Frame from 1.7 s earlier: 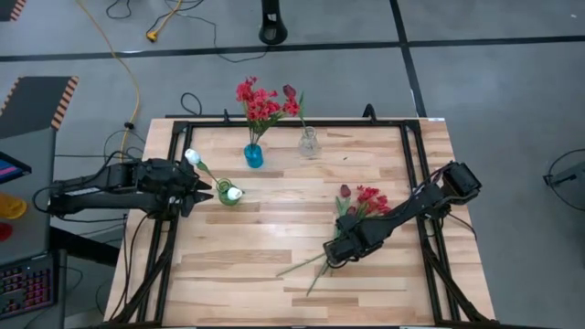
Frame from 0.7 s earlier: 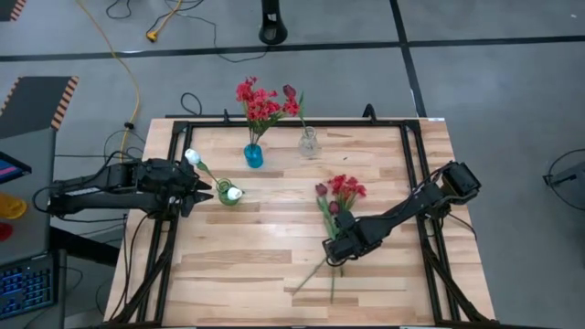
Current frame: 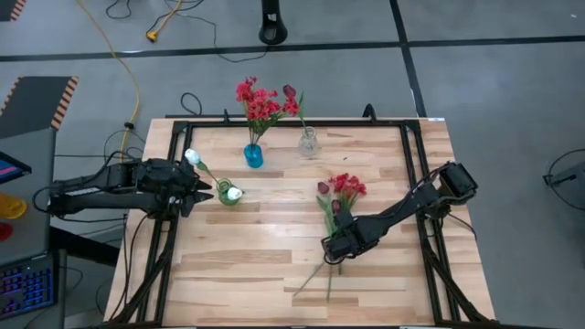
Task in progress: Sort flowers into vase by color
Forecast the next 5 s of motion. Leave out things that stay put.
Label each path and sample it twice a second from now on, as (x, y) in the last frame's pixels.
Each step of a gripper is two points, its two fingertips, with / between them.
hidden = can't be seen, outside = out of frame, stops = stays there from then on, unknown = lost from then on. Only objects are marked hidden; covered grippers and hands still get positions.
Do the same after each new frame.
red flower bunch: (346, 206) (337, 207) (330, 208) (328, 203) (310, 183) (282, 162) (278, 132) (273, 133) (254, 134) (238, 127) (237, 122)
robot's right gripper: (338, 236)/(346, 233) (341, 237)/(346, 235) (343, 237)/(344, 236) (347, 229)/(348, 229) (331, 214)/(332, 213) (303, 188)/(304, 187) (283, 160)/(283, 158) (270, 153)/(270, 152) (247, 141)/(247, 140) (243, 136)/(244, 134) (244, 134)/(245, 133)

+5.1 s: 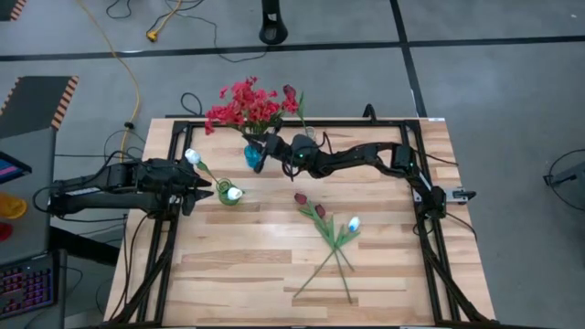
red flower bunch: (237, 122) (239, 120) (238, 120) (238, 121) (239, 124) (240, 128) (242, 133) stops
robot's right gripper: (244, 134)/(245, 133) (245, 134)/(245, 133) (245, 135)/(246, 134) (245, 136)/(246, 135) (245, 137)/(246, 135) (243, 146)/(248, 137) (242, 153)/(247, 142) (243, 145)/(248, 135) (242, 149)/(247, 138) (246, 150)/(251, 139) (253, 149)/(257, 138)

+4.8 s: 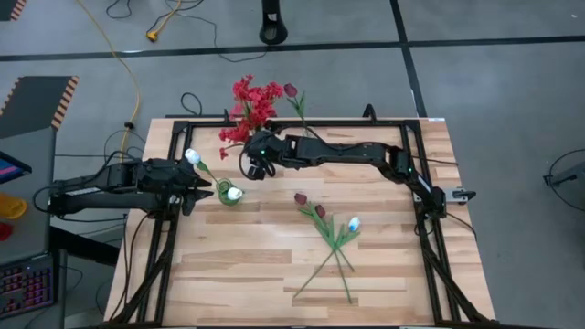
robot's left gripper: (211, 186)/(213, 193) (211, 186)/(213, 194) (210, 194)/(211, 202) (217, 202)/(217, 210) (237, 220)/(236, 230) (251, 237)/(250, 247) stops
robot's right gripper: (250, 151)/(254, 140) (266, 163)/(270, 151) (295, 174)/(298, 162) (323, 186)/(328, 175) (331, 218)/(336, 207) (330, 237)/(336, 228) (328, 253)/(335, 245) (327, 256)/(334, 249) (330, 254)/(337, 247) (328, 250)/(335, 243) (330, 245)/(332, 243)

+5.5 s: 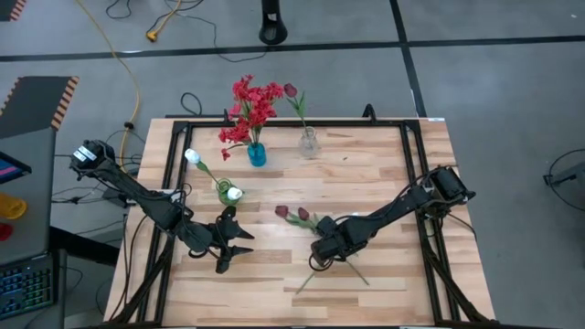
dark red tulip: (328, 240) (322, 226) (320, 182) (309, 160) (320, 132) (322, 114) (321, 103) (316, 107) (317, 117) (317, 126) (317, 126)
robot's right gripper: (330, 244)/(331, 243) (325, 229)/(326, 228) (323, 185)/(323, 184) (316, 169)/(317, 168) (319, 148)/(319, 147) (319, 112)/(319, 111) (317, 110)/(317, 109) (312, 116)/(312, 115) (310, 119)/(313, 114) (307, 126)/(313, 118) (320, 135)/(326, 127)

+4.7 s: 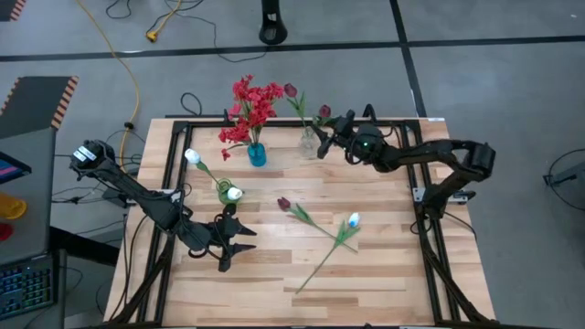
dark red tulip: (312, 222) (312, 222) (312, 222) (312, 222) (312, 222) (313, 221) (309, 215) (300, 200) (298, 185) (306, 167) (314, 150)
robot's right gripper: (310, 125)/(317, 117) (325, 149)/(331, 141) (316, 204)/(319, 194) (306, 232)/(309, 222) (303, 226)/(307, 216) (306, 224)/(308, 218) (307, 221)/(307, 220) (297, 201)/(297, 200) (283, 181)/(283, 179) (282, 170)/(283, 168) (309, 149)/(309, 147)

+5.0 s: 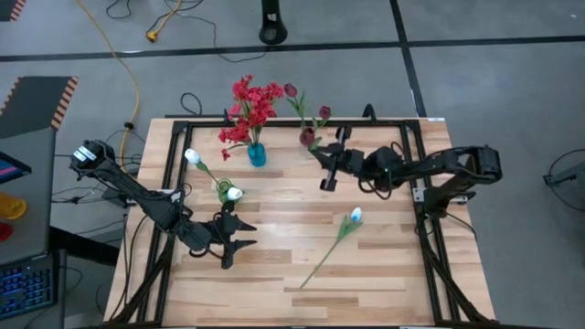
dark red tulip: (317, 126) (317, 126) (317, 126) (321, 125) (323, 124) (324, 124) (325, 124) (324, 124) (324, 126) (324, 133) (325, 140)
dark red tulip: (314, 150) (319, 144) (300, 133) (299, 125) (298, 119) (299, 116) (300, 114) (298, 114) (297, 115) (300, 118) (302, 122)
robot's right gripper: (309, 149)/(309, 147) (310, 139)/(310, 137) (293, 130)/(293, 129) (294, 121)/(295, 119) (294, 116)/(295, 114) (296, 113)/(296, 112) (295, 112)/(296, 110) (292, 113)/(294, 111) (294, 111)/(295, 108) (293, 111)/(300, 102) (304, 115)/(315, 108)

